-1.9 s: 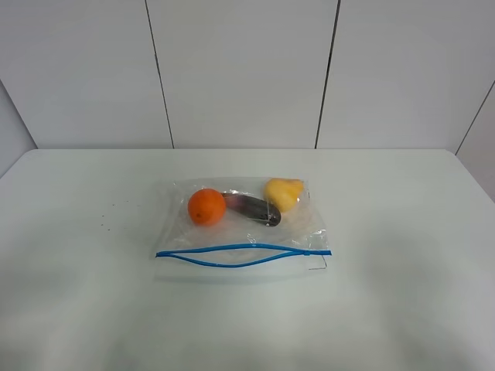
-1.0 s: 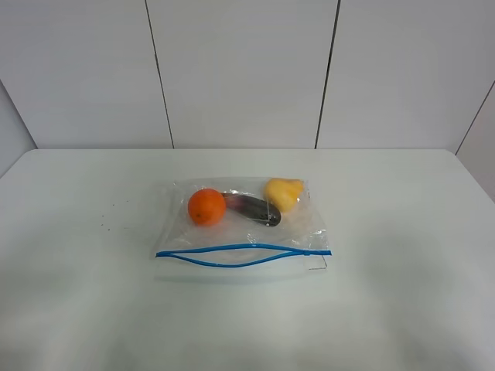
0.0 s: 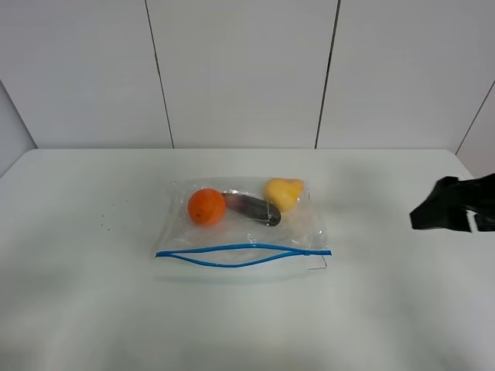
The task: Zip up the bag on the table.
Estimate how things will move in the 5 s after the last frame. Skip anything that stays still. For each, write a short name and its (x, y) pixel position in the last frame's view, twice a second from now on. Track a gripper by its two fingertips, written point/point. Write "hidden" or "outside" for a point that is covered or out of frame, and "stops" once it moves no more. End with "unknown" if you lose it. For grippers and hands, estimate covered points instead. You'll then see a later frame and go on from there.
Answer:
right gripper: (411, 221)/(467, 230) (371, 221)/(409, 235) (330, 222)/(352, 241) (298, 223)/(312, 243) (293, 219)/(309, 241) (293, 217)/(308, 241) (293, 217)/(308, 241) (292, 218)/(307, 242) (286, 224)/(301, 243) (290, 231)/(299, 242) (295, 235)/(299, 240)

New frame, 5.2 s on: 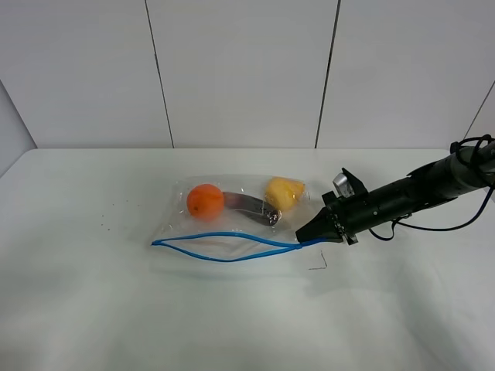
clear zip bag with blue zipper and produce: (241, 216) (239, 214) (238, 206) (241, 199) (244, 195) stops
left gripper: outside outside outside outside outside outside (97, 112)/(139, 181) (166, 140)/(196, 198) (243, 169)/(257, 216) (276, 179)/(281, 220) (302, 187)/(301, 223)
right gripper: (297, 236)/(299, 240) (295, 234)/(297, 238) (295, 220)/(297, 224) (298, 200)/(299, 205) (299, 192)/(301, 197) stops

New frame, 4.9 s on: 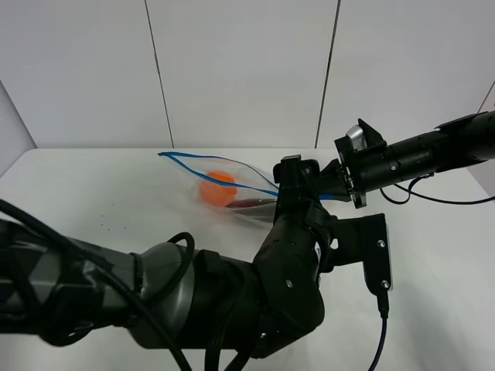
left gripper: (303, 187)/(302, 223) (295, 186)/(295, 220) (295, 196)/(295, 209) (296, 199)/(296, 204) (296, 200)/(296, 203) (297, 200)/(297, 204) (297, 200)/(297, 204) (295, 200)/(295, 204) (293, 200)/(293, 203) (287, 199)/(287, 203) (248, 197)/(248, 201)

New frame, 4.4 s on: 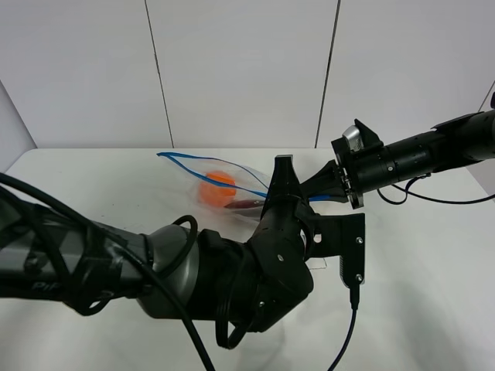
clear zip bag with blue zipper and produce: (244, 194) (242, 199) (241, 204) (240, 207) stops
left gripper: (292, 199)/(292, 203) (253, 197)/(253, 201) (214, 196)/(214, 199) (184, 195)/(184, 199) (162, 196)/(162, 200) (151, 197)/(151, 201) (144, 197)/(144, 204) (139, 191)/(143, 213) (136, 187)/(145, 218) (131, 189)/(144, 218) (122, 193)/(139, 220)

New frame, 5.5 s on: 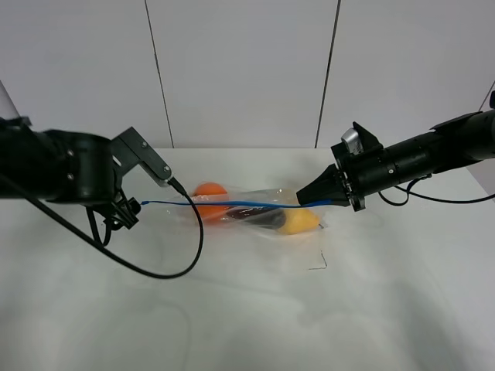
left gripper: (114, 197)/(134, 222) (81, 191)/(92, 221) (49, 185)/(51, 221) outside outside outside outside outside outside outside outside

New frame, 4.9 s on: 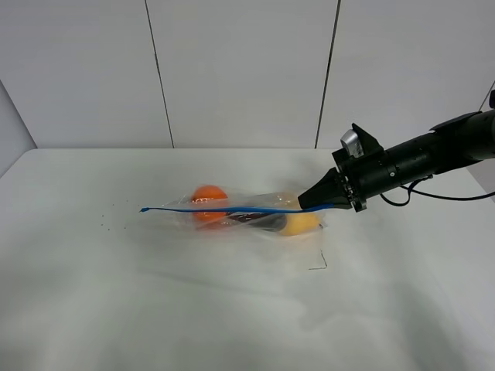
clear zip bag with blue zipper and produce: (238, 213) (238, 214) (238, 215) (239, 217) (241, 240) (242, 253) stops
right gripper: (299, 200)/(300, 205) (299, 201)/(301, 206) (291, 192)/(309, 215) (297, 195)/(321, 217) (309, 198)/(340, 215) (338, 214)/(377, 221) (384, 233)/(434, 227) (410, 230)/(465, 219) (415, 222)/(469, 211) (419, 214)/(473, 202) (422, 209)/(475, 197)

